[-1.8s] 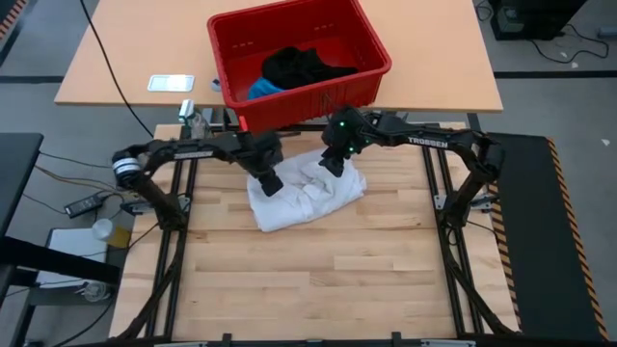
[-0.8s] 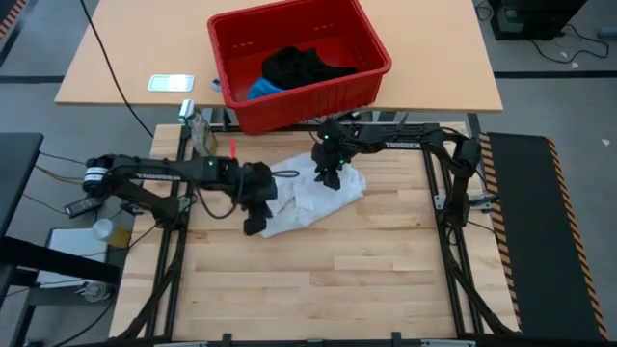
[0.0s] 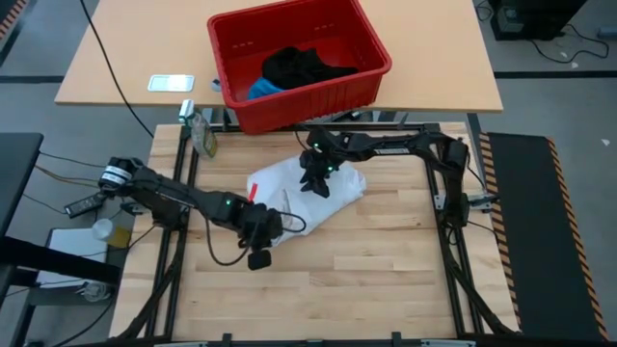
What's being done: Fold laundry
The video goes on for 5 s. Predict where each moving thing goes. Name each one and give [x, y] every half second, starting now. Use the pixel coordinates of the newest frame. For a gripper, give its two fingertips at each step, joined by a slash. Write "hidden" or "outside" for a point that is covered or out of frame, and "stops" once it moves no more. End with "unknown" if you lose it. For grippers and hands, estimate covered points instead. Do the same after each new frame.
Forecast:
white garment: [301, 199] [301, 200] [301, 200] [301, 200] [302, 196] [304, 181] [306, 174] [309, 168] stops
robot's left gripper: [270, 246]/[270, 246] [267, 253]/[267, 253] [266, 254]/[266, 254] [266, 253]/[266, 253] [266, 234]/[266, 234] [258, 181]/[258, 181] [268, 162]/[268, 162] [272, 140]/[272, 140] [284, 141]/[287, 146] [279, 120]/[286, 131] [292, 152]/[295, 161]
robot's right gripper: [301, 191]/[300, 184] [292, 202]/[289, 192] [298, 202]/[294, 192] [296, 201]/[295, 199] [311, 179]/[311, 178] [326, 153]/[326, 153] [331, 161]/[332, 161] [333, 156]/[333, 156] [337, 160]/[342, 158] [344, 156]/[356, 152] [344, 156]/[354, 148]

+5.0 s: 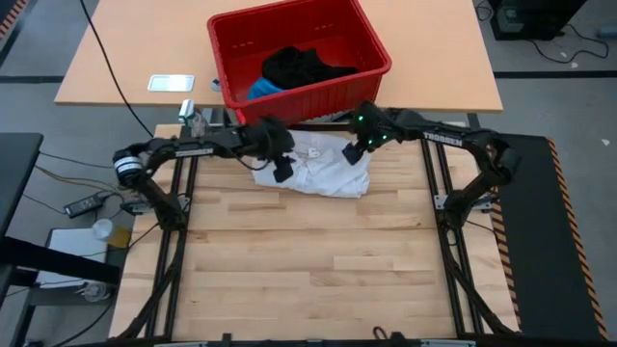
white garment: [311, 164] [311, 164] [311, 165] [309, 181] stops
robot's left gripper: [292, 152]/[295, 161] [284, 149]/[289, 156] [310, 148]/[313, 157] [317, 155]/[319, 163] [317, 176]/[318, 184] [334, 185]/[335, 193] [333, 179]/[333, 179] [331, 171]/[331, 173] [338, 182]/[339, 192] [331, 188]/[331, 188] [322, 178]/[322, 178]
robot's right gripper: [344, 156]/[354, 148] [346, 186]/[353, 177] [352, 193]/[360, 186] [332, 235]/[334, 226] [348, 200]/[353, 191] [353, 193]/[358, 186] [349, 201]/[354, 194] [353, 204]/[358, 199] [350, 211]/[354, 207] [352, 212]/[356, 208] [350, 194]/[355, 189]

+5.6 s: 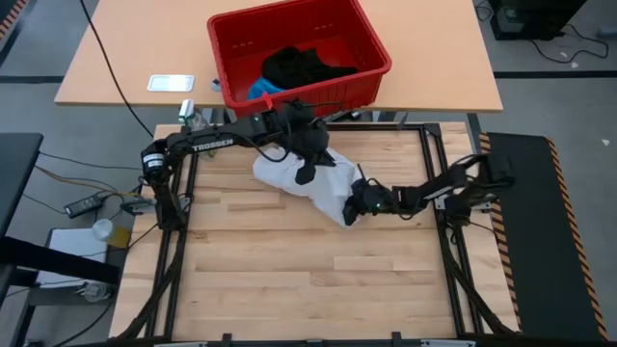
white garment: [313, 177] [317, 189] [322, 198] [329, 203] [329, 203] [329, 203] [329, 203] [331, 198] [338, 187] stops
robot's left gripper: [334, 163]/[334, 163] [344, 180]/[344, 181] [358, 208]/[358, 208] [374, 211]/[372, 217] [329, 164]/[328, 174] [319, 167]/[320, 175] [316, 173]/[316, 177] [323, 158]/[323, 158] [328, 147]/[328, 147] [321, 139]/[321, 142] [324, 148]/[327, 161]
robot's right gripper: [334, 205]/[337, 202] [334, 234]/[335, 232] [357, 242]/[358, 240] [370, 241]/[372, 240] [369, 217]/[371, 215] [358, 192]/[361, 191] [354, 193]/[356, 192] [356, 195]/[358, 193] [360, 206]/[363, 205] [364, 212]/[366, 211] [368, 202]/[371, 200]

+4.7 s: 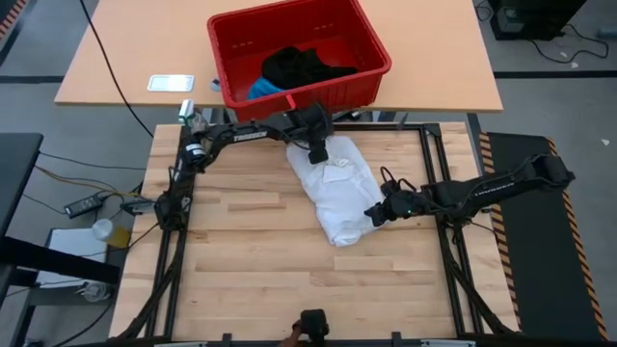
white garment: [338, 187] [338, 187] [334, 196] [330, 204] [328, 209] [328, 209] [329, 209] [332, 209] [332, 199] [327, 158] [323, 150]
robot's left gripper: [322, 132]/[324, 141] [322, 177]/[321, 188] [328, 206]/[325, 216] [312, 218]/[309, 228] [285, 198]/[288, 204] [275, 177]/[285, 180] [279, 182]/[290, 183] [297, 173]/[304, 175] [308, 160]/[308, 161] [309, 130]/[309, 130] [319, 82]/[319, 82]
robot's right gripper: [364, 213]/[367, 212] [368, 199]/[371, 197] [373, 195]/[376, 193] [368, 217]/[370, 216] [353, 188]/[357, 185] [345, 176]/[355, 171] [340, 172]/[349, 167] [335, 176]/[339, 173] [334, 169]/[335, 168] [342, 151]/[342, 151] [341, 97]/[342, 97]

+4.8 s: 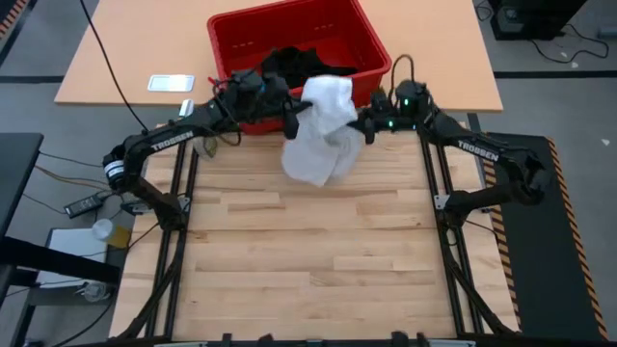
white garment: [324, 133] [322, 176] [319, 220] [317, 231] [315, 223] [316, 213] [318, 209] stops
robot's left gripper: [311, 103]/[311, 103] [330, 116]/[330, 116] [316, 217]/[316, 217] [299, 242]/[299, 242] [298, 215]/[298, 216] [295, 194]/[295, 194] [299, 195]/[300, 196] [297, 182]/[301, 191] [300, 182]/[302, 192] [328, 187]/[331, 199] [338, 194]/[337, 206]
robot's right gripper: [341, 120]/[341, 120] [334, 122]/[334, 121] [326, 224]/[326, 223] [323, 257]/[323, 256] [325, 230]/[326, 230] [331, 223]/[331, 223] [340, 218]/[342, 219] [341, 221]/[347, 224] [358, 217]/[365, 217] [352, 212]/[357, 206] [353, 213]/[357, 209]

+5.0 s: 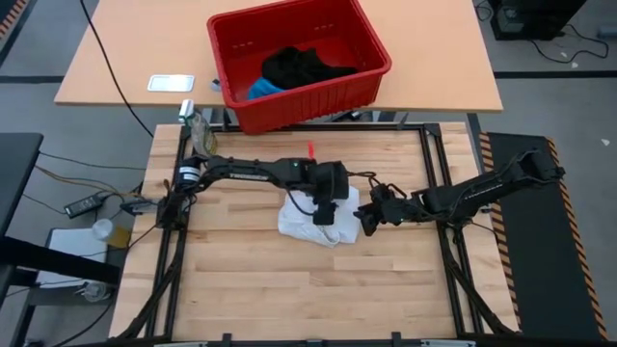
white garment: [319, 208] [319, 208] [319, 207] [323, 200] stops
robot's left gripper: [338, 194]/[337, 206] [344, 187]/[343, 199] [336, 196]/[336, 196] [343, 173]/[343, 173] [354, 183]/[354, 183] [352, 184]/[353, 189] [332, 168]/[334, 183] [315, 191]/[316, 202] [317, 195]/[319, 205] [317, 189]/[320, 199] [293, 194]/[296, 204]
robot's right gripper: [353, 213]/[357, 209] [351, 210]/[355, 205] [349, 209]/[353, 204] [349, 218]/[352, 213] [333, 228]/[335, 223] [341, 223]/[343, 219] [348, 212]/[350, 207] [336, 186]/[339, 182] [338, 194]/[341, 190] [341, 181]/[343, 177] [316, 185]/[317, 181]

